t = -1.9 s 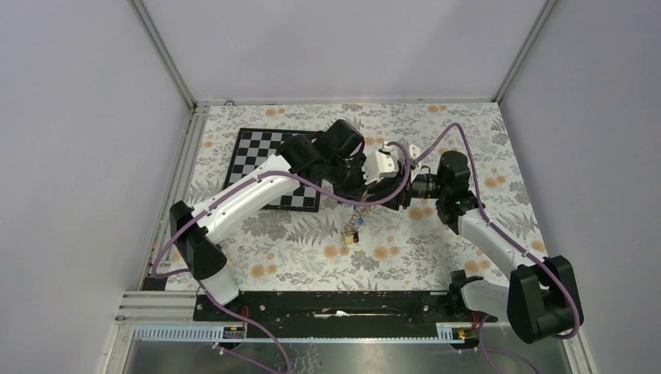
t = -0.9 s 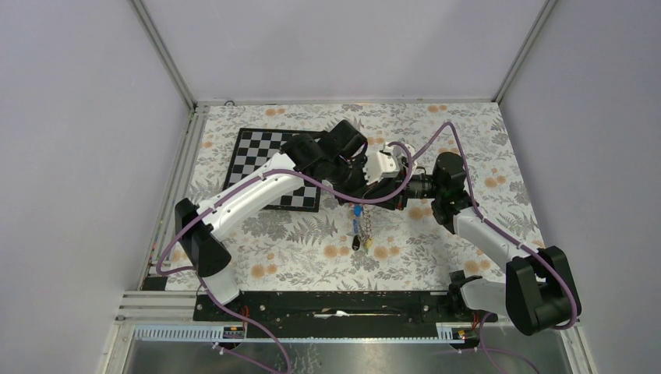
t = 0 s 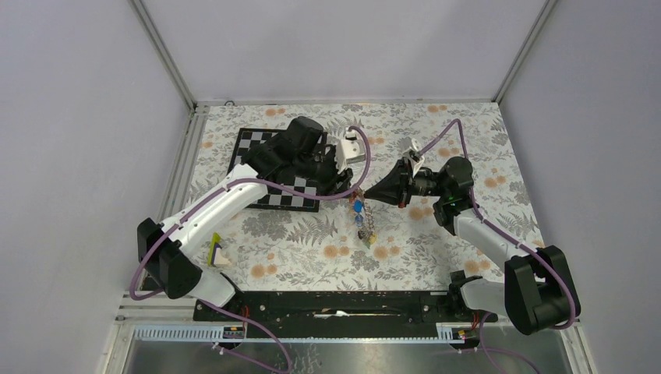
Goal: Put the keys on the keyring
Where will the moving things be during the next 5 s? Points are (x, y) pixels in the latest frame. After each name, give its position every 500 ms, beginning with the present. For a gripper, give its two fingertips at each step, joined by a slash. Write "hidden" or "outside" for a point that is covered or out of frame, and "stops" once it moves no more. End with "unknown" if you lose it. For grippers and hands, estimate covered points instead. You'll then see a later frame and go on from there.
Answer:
robot's left gripper: (350, 186)/(353, 195) (359, 191)/(360, 196) (362, 196)/(362, 197) (361, 196)/(361, 196) (359, 199)/(359, 199) (359, 201)/(359, 201) (359, 202)/(360, 202) (360, 198)/(361, 206) (351, 197)/(352, 218) (357, 195)/(357, 214) (358, 205)/(358, 219)

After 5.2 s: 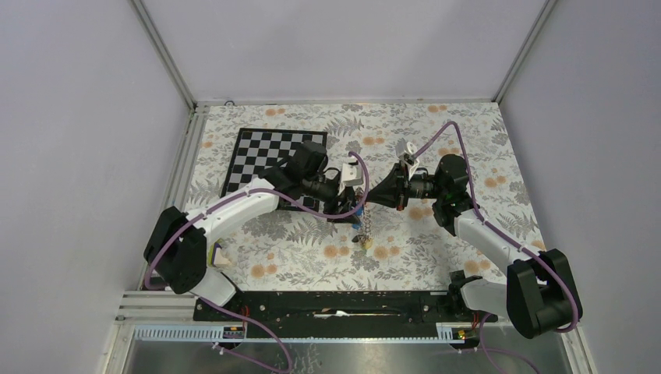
large keyring with tagged keys: (365, 215) (365, 215) (366, 215) (366, 211) (366, 205) (377, 186) (377, 195) (366, 218) (363, 221) stops
robot's left gripper: (360, 207)/(360, 221) (363, 210)/(363, 213) (358, 212)/(358, 212) (357, 209)/(357, 209) (362, 199)/(362, 200) (382, 171)/(382, 171) (367, 202)/(367, 203) (344, 243)/(344, 243) (336, 252)/(338, 256) (320, 223)/(330, 244) (295, 170)/(314, 191)
robot's right gripper: (363, 196)/(363, 196) (364, 196)/(364, 196) (364, 197)/(364, 197) (365, 200)/(365, 200) (365, 200)/(365, 196) (383, 182)/(391, 167) (392, 184)/(403, 171) (399, 190)/(410, 176) (400, 193)/(411, 180) (399, 194)/(416, 176) (405, 183)/(427, 168)

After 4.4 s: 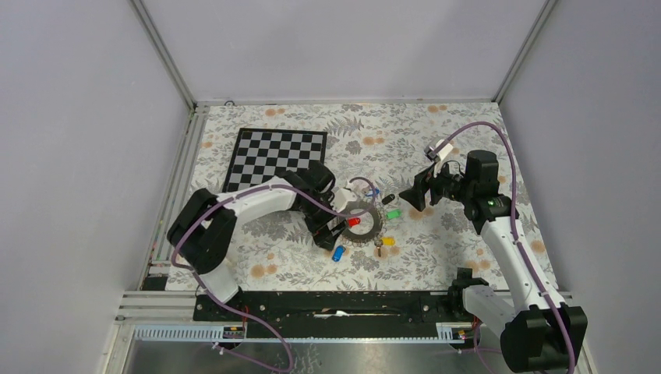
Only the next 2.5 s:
robot's left gripper: (322, 228)/(332, 249) (299, 174)/(316, 196) (272, 152)/(299, 166) (264, 150)/(292, 161) stops
robot's right gripper: (400, 194)/(414, 178) (404, 184)/(426, 168) (409, 180)/(434, 168) (412, 177)/(437, 166) stops

